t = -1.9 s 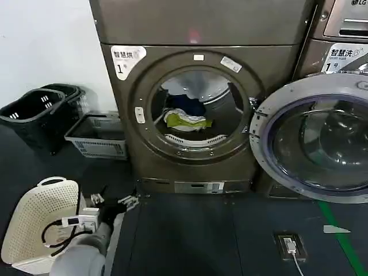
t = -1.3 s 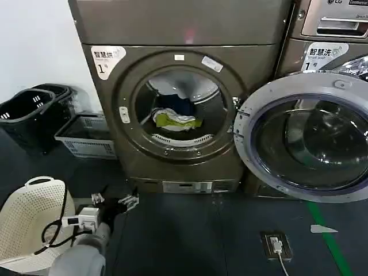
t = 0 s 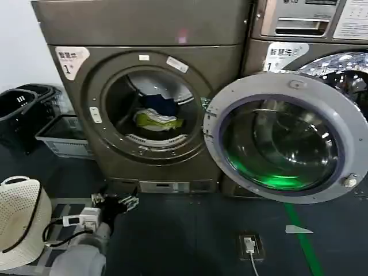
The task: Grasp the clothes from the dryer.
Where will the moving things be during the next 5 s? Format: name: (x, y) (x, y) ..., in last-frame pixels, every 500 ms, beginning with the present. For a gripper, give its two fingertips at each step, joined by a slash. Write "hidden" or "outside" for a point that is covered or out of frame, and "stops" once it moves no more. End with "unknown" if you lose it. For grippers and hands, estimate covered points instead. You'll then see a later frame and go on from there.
yellow-green and white garment: (157, 121) (155, 122) (154, 124) (154, 128) (154, 135) (151, 142) (150, 148) (148, 156) (145, 166) (144, 171) (144, 171)
robot's left gripper: (114, 186)/(136, 187) (114, 185)/(137, 187) (115, 186)/(137, 188) (116, 186)/(138, 188) (116, 187)/(138, 189) (116, 187)/(138, 189) (116, 186)/(139, 188) (116, 186)/(139, 188) (117, 186)/(139, 188) (124, 173)/(145, 175) (126, 145)/(145, 147)

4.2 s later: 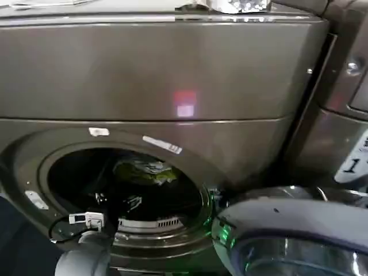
yellow-green and white garment: (145, 171) (144, 171) (144, 171) (144, 171) (144, 171) (144, 171) (144, 171) (145, 171) (144, 170) (146, 167) (147, 159)
robot's left gripper: (119, 183)/(141, 186) (125, 160)/(145, 161) (129, 139)/(146, 140) (137, 131)/(152, 139) (152, 139)/(156, 155) (152, 153)/(149, 169) (150, 156)/(147, 171) (152, 164)/(150, 180) (153, 178)/(153, 178) (154, 177)/(154, 177) (166, 129)/(166, 129)

